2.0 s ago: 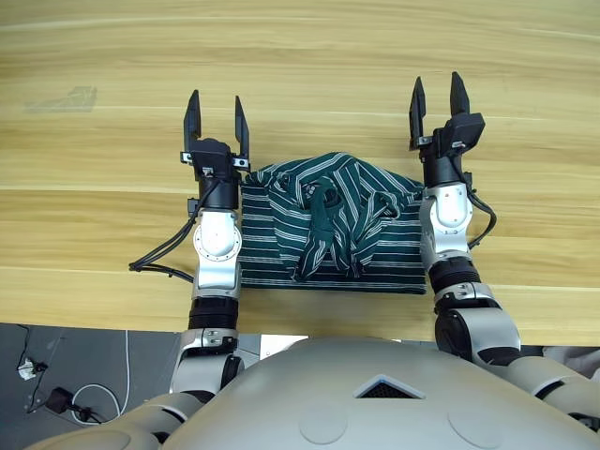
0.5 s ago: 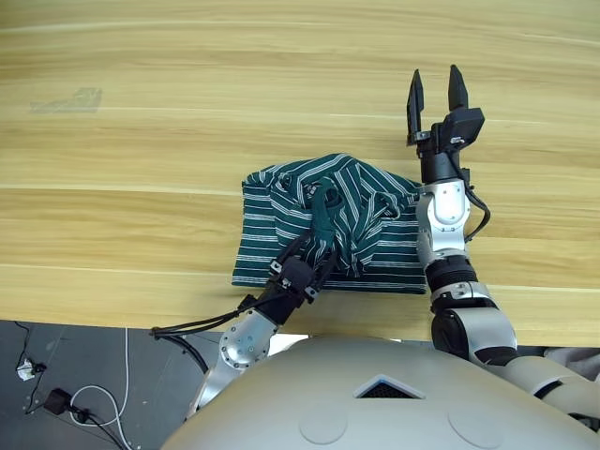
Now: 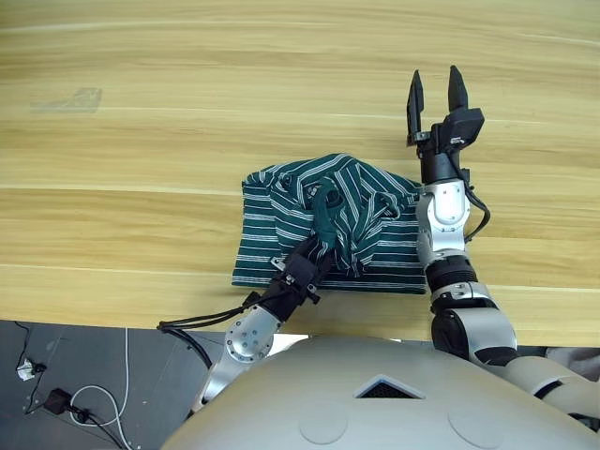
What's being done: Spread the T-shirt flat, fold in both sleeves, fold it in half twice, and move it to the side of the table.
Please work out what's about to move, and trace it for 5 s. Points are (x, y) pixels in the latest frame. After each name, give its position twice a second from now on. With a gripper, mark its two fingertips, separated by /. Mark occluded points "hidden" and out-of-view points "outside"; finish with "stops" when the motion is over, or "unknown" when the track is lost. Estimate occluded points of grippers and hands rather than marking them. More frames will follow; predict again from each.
green striped T-shirt: (330, 228) (330, 228) (330, 227) (330, 227) (330, 226) (329, 219) (324, 169) (319, 119) (316, 72) (332, 48) (321, 91)
left gripper: (314, 235)/(334, 249) (316, 228)/(322, 232) (302, 190)/(308, 195) (309, 191)/(316, 197) (320, 192)/(327, 198) (325, 193)/(332, 201) outside outside outside (279, 42)/(281, 50) (255, 94)/(257, 102)
right gripper: (416, 69)/(454, 65) (417, 68)/(453, 63) (404, 87)/(440, 77) (339, 241)/(359, 213) (333, 238)/(352, 211) (338, 234)/(352, 217) outside outside outside (401, 15)/(403, 8) (388, 109)/(390, 103)

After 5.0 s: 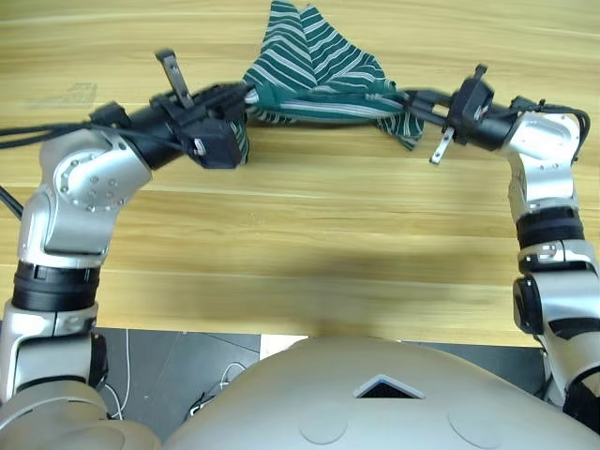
green striped T-shirt: (321, 86) (322, 155) (321, 187) (321, 191) (322, 193) (323, 196) (324, 201) (326, 230) (329, 230) (329, 227) (327, 214)
left gripper: (253, 85)/(255, 93) (281, 219)/(281, 227) (274, 268)/(275, 292) (225, 181)/(239, 213) (208, 148)/(225, 179) (212, 166)/(228, 194) (217, 185)/(230, 210) (226, 204)/(236, 231) (216, 171)/(232, 200) (239, 117)/(260, 154) (290, 133)/(301, 166)
right gripper: (389, 101)/(391, 95) (372, 216)/(373, 210) (375, 288)/(371, 272) (387, 241)/(394, 202) (396, 211)/(407, 161) (403, 214)/(410, 159) (409, 220)/(412, 162) (403, 252)/(400, 196) (414, 235)/(414, 174) (391, 177)/(399, 104) (351, 131)/(358, 69)

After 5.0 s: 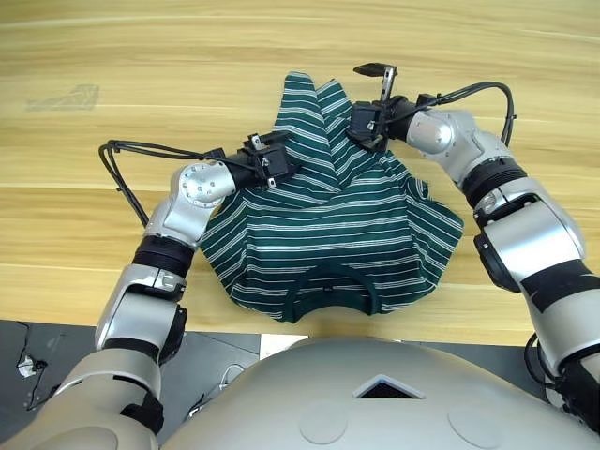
green striped T-shirt: (327, 216) (332, 197) (324, 191) (324, 192) (324, 193) (324, 193) (323, 193) (323, 193) (325, 193) (329, 192) (330, 192)
left gripper: (292, 133)/(303, 166) (262, 138)/(273, 167) (247, 107)/(266, 137) (223, 167)/(233, 183) (200, 228)/(199, 230) (194, 235)/(191, 234) (193, 229)/(190, 227) (192, 223)/(189, 220) (226, 228)/(226, 225) (269, 235)/(272, 233) (285, 235)/(296, 240)
right gripper: (347, 132)/(353, 69) (402, 120)/(422, 59) (386, 96)/(435, 43) outside outside outside outside outside outside (507, 0)/(577, 0) (506, 0)/(574, 0)

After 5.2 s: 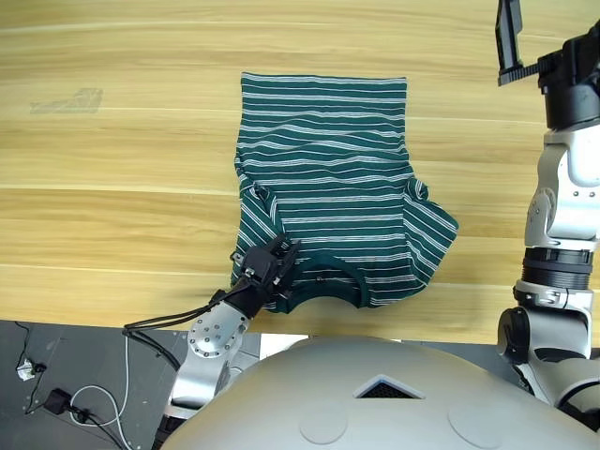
left gripper: (284, 233)/(300, 242) (164, 172)/(191, 176) (124, 185)/(149, 180) (147, 189)/(172, 185) (163, 194)/(186, 191) (179, 196)/(202, 195) (190, 197)/(213, 197) (197, 199)/(220, 199) (147, 183)/(175, 198) (200, 244)/(204, 261) (233, 270)/(228, 286)
right gripper: (505, 0)/(572, 0) (478, 137)/(520, 118) (453, 235)/(472, 207) (440, 246)/(452, 226) (437, 240)/(443, 232) (418, 238)/(423, 234) (386, 251)/(390, 245) (367, 268)/(368, 255) (429, 186)/(440, 170) (444, 224)/(450, 209) (424, 278)/(424, 266)

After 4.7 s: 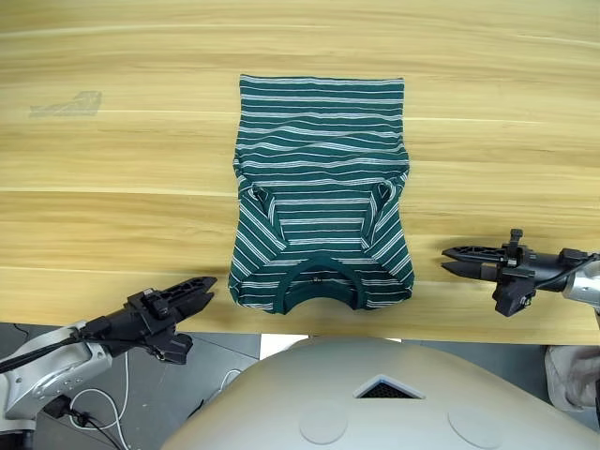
green striped T-shirt: (321, 192) (321, 192) (321, 192) (321, 193) (318, 194) (307, 213) (298, 198) (294, 172) (293, 164) (292, 163) (296, 160)
left gripper: (217, 278)/(214, 293) (245, 264)/(238, 280) (256, 268)/(247, 279) (255, 276)/(250, 282) (246, 276)/(242, 281) (227, 291)/(223, 298) (208, 224)/(206, 233) (206, 152)/(206, 162) (182, 116)/(197, 129) (110, 51)/(157, 68) (111, 35)/(164, 56)
right gripper: (441, 264)/(442, 252) (413, 287)/(412, 275) (401, 287)/(401, 277) (398, 282)/(397, 275) (400, 278)/(400, 272) (416, 278)/(416, 270) (410, 190)/(410, 180) (387, 116)/(390, 106) (380, 82)/(387, 72) (365, 82)/(372, 68) (346, 109)/(350, 93)

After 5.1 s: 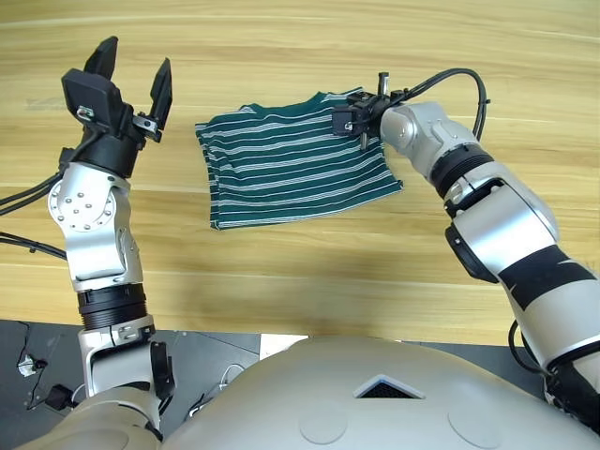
green striped T-shirt: (297, 159) (400, 128) (364, 143) (328, 158) (328, 158) (339, 195) (335, 187) (334, 183) stops
left gripper: (115, 37)/(168, 58) (135, 56)/(185, 79) (155, 56)/(204, 82) (174, 56)/(224, 85) (178, 70)/(225, 100) (185, 75)/(232, 105) (192, 83)/(236, 113) (222, 127)/(250, 154) (259, 179)/(265, 203) (295, 232)/(280, 252) (295, 239)/(288, 245)
right gripper: (344, 112)/(348, 97) (482, 120)/(487, 107) (406, 173)/(409, 156) (331, 226)/(331, 205) (380, 186)/(380, 171) (384, 249)/(381, 237) (379, 241)/(377, 228) (380, 240)/(378, 223) (384, 245)/(380, 226) (387, 250)/(382, 229) (377, 247)/(373, 239)

